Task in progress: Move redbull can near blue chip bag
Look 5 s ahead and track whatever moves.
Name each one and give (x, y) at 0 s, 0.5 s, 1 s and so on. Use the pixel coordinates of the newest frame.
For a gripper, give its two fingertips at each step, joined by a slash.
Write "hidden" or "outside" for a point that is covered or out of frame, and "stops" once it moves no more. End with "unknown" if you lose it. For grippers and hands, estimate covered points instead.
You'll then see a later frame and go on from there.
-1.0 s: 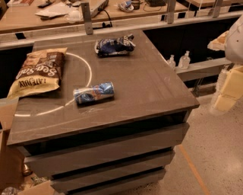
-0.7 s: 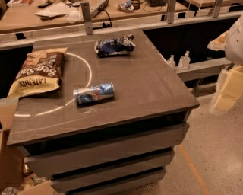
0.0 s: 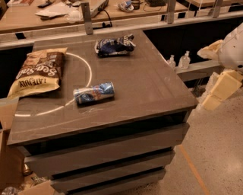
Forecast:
blue and silver Red Bull can: (94, 93) (94, 93) (94, 93) (94, 93) (94, 93) (94, 93) (94, 93) (94, 93) (94, 93) (95, 92) (97, 88)
robot gripper: (198, 53)/(198, 110) (187, 56)/(189, 112) (175, 59)/(179, 113) (163, 63)/(168, 115) (146, 66)/(153, 115) (131, 68)/(139, 114) (121, 66)/(128, 111) (112, 66)/(117, 108) (104, 69)/(109, 106) (102, 79)/(103, 100) (106, 78)/(105, 93)

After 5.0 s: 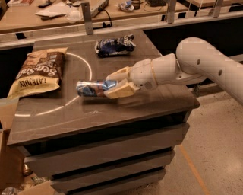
blue and silver Red Bull can: (97, 88) (109, 75) (124, 65) (132, 60) (134, 57) (129, 56) (127, 57) (127, 58) stops
robot gripper: (106, 78)/(105, 93) (119, 66)/(115, 81) (134, 58)/(127, 71) (142, 54)/(134, 65) (144, 50)/(135, 62) (139, 50)/(130, 61) (136, 51)/(128, 62) (139, 49)/(125, 66) (142, 47)/(122, 71) (150, 47)/(126, 74) (158, 46)/(129, 77)

